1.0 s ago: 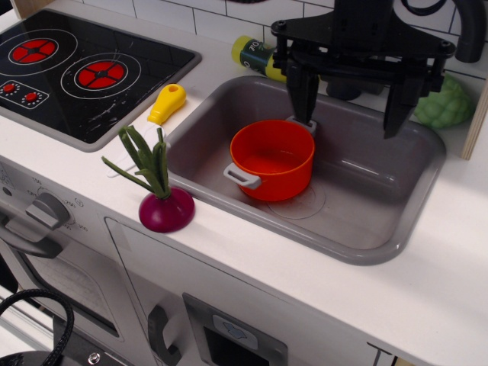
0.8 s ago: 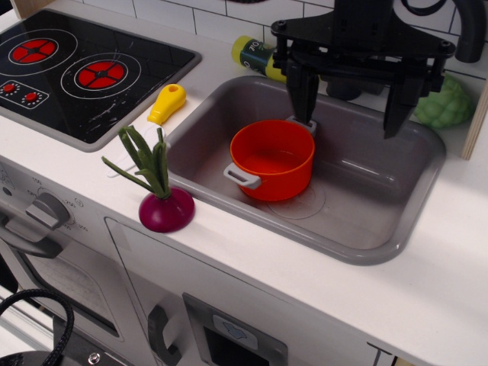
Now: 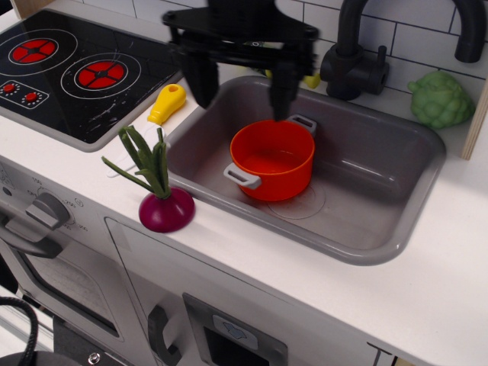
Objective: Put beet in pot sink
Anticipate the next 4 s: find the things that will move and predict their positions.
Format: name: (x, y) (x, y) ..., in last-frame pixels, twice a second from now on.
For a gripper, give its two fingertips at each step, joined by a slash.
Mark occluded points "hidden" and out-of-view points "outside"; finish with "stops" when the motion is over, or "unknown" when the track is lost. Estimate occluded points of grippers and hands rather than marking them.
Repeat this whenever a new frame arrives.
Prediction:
purple beet with green stalks: (159, 188) (159, 188) (159, 188) (160, 189) (167, 192) (220, 151) (292, 119) (289, 124) (291, 124)
black robot gripper: (204, 107)/(280, 120) (141, 113)/(210, 127) (89, 138)/(156, 153) (125, 167)/(181, 181) (150, 165)/(169, 168) (202, 115)/(219, 118) (281, 90)/(297, 91) (284, 98)/(300, 99) (287, 97)/(303, 98)

